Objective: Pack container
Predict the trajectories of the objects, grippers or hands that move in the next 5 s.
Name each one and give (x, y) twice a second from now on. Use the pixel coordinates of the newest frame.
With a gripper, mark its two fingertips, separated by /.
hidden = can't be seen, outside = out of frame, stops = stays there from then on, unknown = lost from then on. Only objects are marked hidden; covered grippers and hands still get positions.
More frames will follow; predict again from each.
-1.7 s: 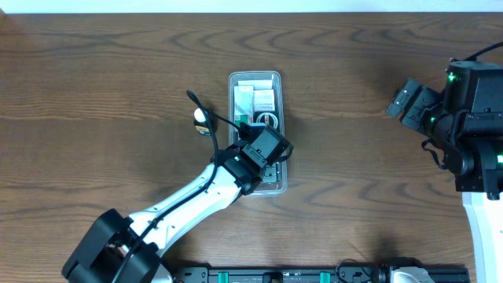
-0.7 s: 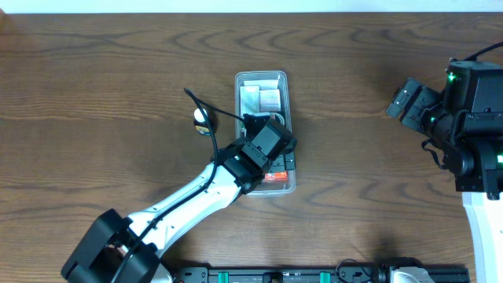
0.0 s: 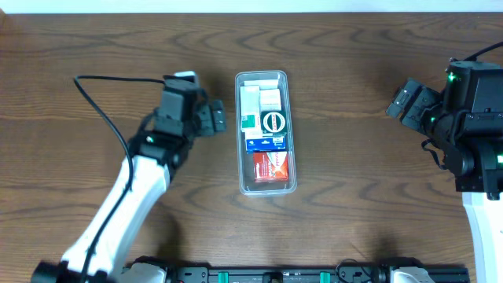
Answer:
robot's left gripper: (179, 109)/(217, 106) (186, 110)/(210, 109) (193, 112)/(206, 111) (195, 113)/(203, 113) (220, 130)/(230, 131) (260, 155)/(270, 155) (262, 171)/(271, 170) (256, 172)/(279, 169) (223, 143)/(267, 140) (110, 96)/(155, 81) (122, 103)/(166, 94)

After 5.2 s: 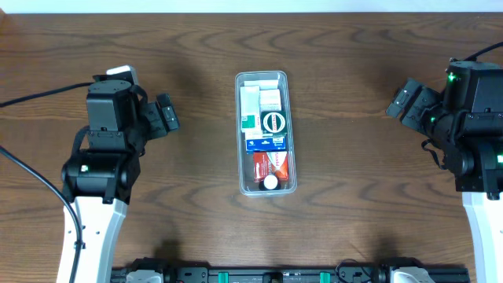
robot's left gripper: (122, 108)/(166, 99) (106, 107)/(156, 102) (119, 152)/(165, 149) (127, 160)/(170, 157) (135, 164)/(176, 162) stops
robot's right gripper: (400, 90)/(443, 112) (400, 90)/(443, 112) (400, 90)/(443, 112) (400, 90)/(443, 112) (400, 90)/(443, 112) (400, 90)/(443, 112) (400, 90)/(443, 112) (422, 90)/(473, 107) (396, 140)/(450, 140) (376, 150)/(424, 148) (366, 158)/(409, 156)

